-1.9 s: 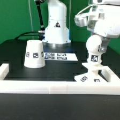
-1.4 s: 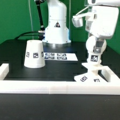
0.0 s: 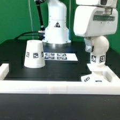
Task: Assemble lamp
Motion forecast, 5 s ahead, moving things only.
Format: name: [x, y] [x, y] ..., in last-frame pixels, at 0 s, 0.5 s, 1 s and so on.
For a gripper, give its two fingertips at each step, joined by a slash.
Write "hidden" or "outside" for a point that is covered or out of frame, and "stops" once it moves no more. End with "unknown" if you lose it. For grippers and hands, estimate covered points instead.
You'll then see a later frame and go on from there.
gripper: [91, 51]/[100, 49] [89, 51]/[103, 50] [89, 49]/[108, 51] [91, 49]/[110, 52] [93, 48]/[110, 52] [97, 48]/[110, 53] [96, 47]/[113, 52] [91, 46]/[114, 48] [90, 48]/[113, 48] [90, 49]/[109, 46] [92, 51]/[106, 46]

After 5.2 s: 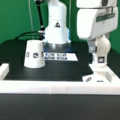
gripper: [94, 52]/[103, 47] [101, 52]/[100, 47] [102, 52]/[98, 47] [99, 52]/[98, 47] [96, 51]/[105, 48] [93, 50]/[108, 49] [92, 49]/[111, 50] [93, 49]/[112, 51] [96, 48]/[112, 52] [98, 49]/[108, 53] [100, 48]/[110, 53]

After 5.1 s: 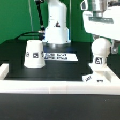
white lamp bulb: [101, 52] [101, 52] [101, 52] [101, 52] [101, 52] [99, 52] [96, 52] [93, 52] stops
white lamp base: [98, 77] [98, 77] [98, 77] [98, 77] [98, 77] [97, 77] [94, 77] [91, 77] [90, 76] [90, 76] [91, 77]
gripper: [100, 48]/[112, 53] [95, 49]/[114, 51] [92, 50]/[115, 50] [91, 51]/[113, 49] [91, 52]/[110, 48] [93, 52]/[106, 48] [96, 53]/[99, 48] [98, 54]/[92, 49] [95, 54]/[88, 49] [93, 54]/[89, 50] [87, 54]/[92, 50]

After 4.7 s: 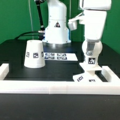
white lamp bulb: [92, 52] [93, 52] [93, 52] [94, 52] [96, 51] [98, 51] [99, 52] [101, 52] stops
white lamp base: [89, 76] [92, 77] [91, 77] [93, 77] [97, 77] [98, 77] stops
gripper: [90, 54]/[88, 50] [86, 53]/[95, 51] [84, 53]/[97, 52] [84, 51]/[103, 52] [87, 51]/[106, 52] [90, 50]/[106, 53] [96, 49]/[106, 54] [100, 50]/[107, 55] [94, 46]/[111, 50] [92, 47]/[114, 49] [90, 49]/[113, 47]

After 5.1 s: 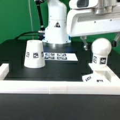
white lamp bulb: [101, 52] [101, 52] [101, 52] [101, 52] [101, 52] [101, 52] [102, 52] [101, 50] [99, 50] [97, 50] [95, 51]
white lamp base: [98, 76] [98, 76] [98, 76] [98, 77] [98, 77] [98, 77] [98, 76] [94, 74] [93, 74] [93, 75] [93, 76]
gripper: [90, 49]/[112, 47] [90, 50]/[109, 46] [98, 51]/[106, 47] [101, 53]/[98, 48] [102, 53]/[97, 49] [101, 53]/[97, 49] [97, 51]/[103, 49] [94, 49]/[107, 48] [90, 48]/[107, 49] [88, 48]/[107, 50] [86, 47]/[109, 49]

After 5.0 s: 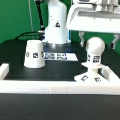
gripper: [86, 47]/[109, 49] [79, 36]/[101, 37] [76, 36]/[98, 37] [57, 29]/[78, 30] [41, 31]/[61, 30] [41, 32]/[60, 32] [35, 36]/[53, 35] [35, 40]/[52, 40] [34, 44]/[52, 44] [39, 45]/[46, 45] [42, 46]/[44, 46]

